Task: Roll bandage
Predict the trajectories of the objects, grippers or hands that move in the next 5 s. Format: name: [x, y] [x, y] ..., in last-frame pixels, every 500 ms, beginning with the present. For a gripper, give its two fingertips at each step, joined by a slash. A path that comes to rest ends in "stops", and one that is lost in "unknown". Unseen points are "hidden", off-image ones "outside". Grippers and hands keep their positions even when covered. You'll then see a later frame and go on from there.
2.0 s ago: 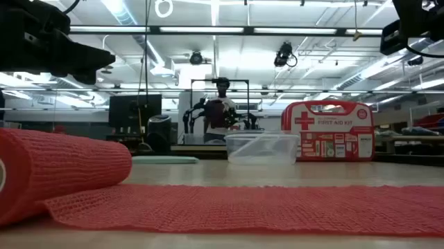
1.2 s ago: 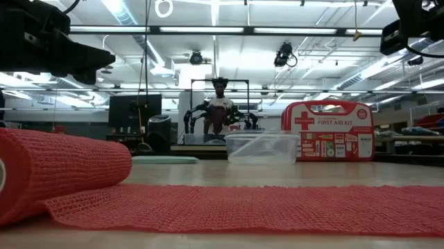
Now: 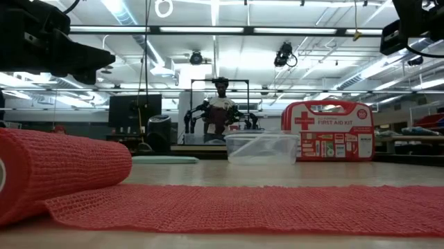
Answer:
robot's left gripper: [114, 60]/[109, 57] [114, 60]/[109, 57] [114, 60]/[109, 57] [114, 60]/[109, 57] [114, 60]/[109, 57] [114, 61]/[110, 56] [113, 64]/[110, 56] [112, 56]/[108, 46] [118, 58]/[116, 49] [121, 31]/[116, 23] [135, 3]/outside
robot's right gripper: outside outside outside outside outside outside outside outside [345, 9]/[331, 28] [278, 14]/[270, 34] [248, 38]/[243, 56]

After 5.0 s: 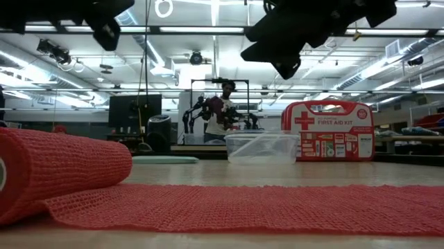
robot's left gripper: [135, 3]/outside [152, 19]/[146, 11] outside outside outside outside outside outside outside outside outside
robot's right gripper: [248, 38]/[243, 56] [245, 61]/[243, 76] [247, 43]/[242, 60] [167, 15]/[166, 41] [109, 80]/[117, 96] [84, 63]/[98, 81] [59, 4]/[77, 32] [79, 49]/[91, 65] [84, 75]/[95, 86] [36, 4]/[66, 36] outside/[59, 15]

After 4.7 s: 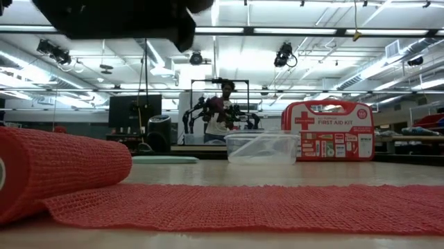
red bandage roll: [61, 173] [61, 173] [61, 173] [78, 174] [105, 177] [223, 176] [214, 176] [244, 175] [283, 173] [298, 172] [302, 172]
robot's right gripper: [49, 5]/[74, 33] outside/[26, 71] [34, 93]/[63, 101] [96, 144]/[113, 142] [211, 203]/[209, 190] [206, 100]/[206, 104] [162, 108]/[168, 113] [235, 150]/[231, 146] [308, 177]/[292, 168] [306, 146]/[293, 142] [224, 118]/[230, 121]

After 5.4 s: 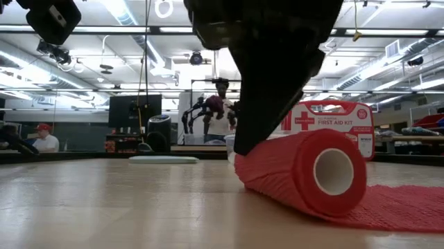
red bandage roll: [304, 173] [347, 176] [348, 176] [345, 175] [371, 178] [406, 169] [394, 173] [408, 171] [427, 167] [443, 164] [443, 164]
robot's right gripper: [249, 153]/[254, 153] [281, 148]/[280, 144] [299, 128]/[295, 125] [256, 110]/[256, 114] [332, 150]/[324, 146] [418, 153]/[397, 144] [314, 110]/[307, 116] [373, 154]/[359, 151] outside/[426, 98] outside outside/[431, 94]

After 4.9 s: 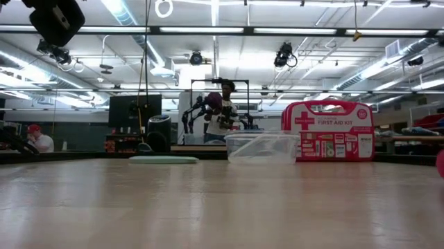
clear plastic zip bag: [259, 147] [259, 147] [259, 147] [259, 147] [259, 147] [259, 147] [259, 147] [259, 147] [259, 147] [260, 147] [255, 119]
robot's left gripper: outside [166, 50]/[167, 41] [186, 75]/[187, 69] [191, 80]/[192, 74] [195, 88]/[196, 83] [194, 90]/[194, 85] [193, 90]/[194, 84] [193, 90]/[194, 84] [193, 90]/[193, 85] [192, 91]/[193, 85] [200, 78]/[200, 73]
robot's right gripper: outside [331, 95]/[335, 90] [304, 103]/[309, 100] [276, 107]/[280, 107] [273, 119]/[272, 118] [275, 128]/[271, 125] [273, 128]/[270, 125] [276, 132]/[272, 130] [273, 132]/[270, 131] [275, 130]/[275, 129] [265, 89]/[265, 89]

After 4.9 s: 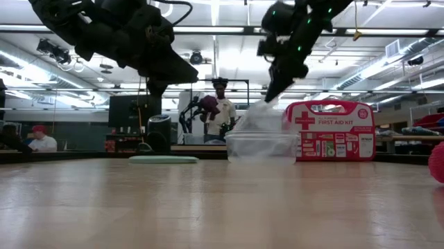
clear plastic zip bag: [258, 127] [245, 84] [240, 101] [230, 107] [224, 102] [223, 99] [221, 96] [226, 84] [233, 64] [239, 40] [225, 55]
robot's left gripper: [198, 80]/[198, 75] [209, 52]/[210, 45] [211, 30]/[211, 24] [209, 53]/[208, 50] [217, 54]/[218, 52] [211, 60]/[211, 58] [204, 65]/[203, 65] [205, 57]/[201, 58] [201, 47]/[188, 51] [205, 33]/[189, 35] [220, 19]/[208, 19]
robot's right gripper: [266, 100]/[266, 99] [267, 49]/[267, 50] [269, 62]/[269, 63] [253, 61]/[253, 61] [253, 61]/[254, 61] [250, 55]/[250, 56] [250, 49]/[250, 49] [247, 45]/[247, 46] [254, 22]/[252, 23] [245, 15]/[244, 17] [240, 21]/[239, 22]

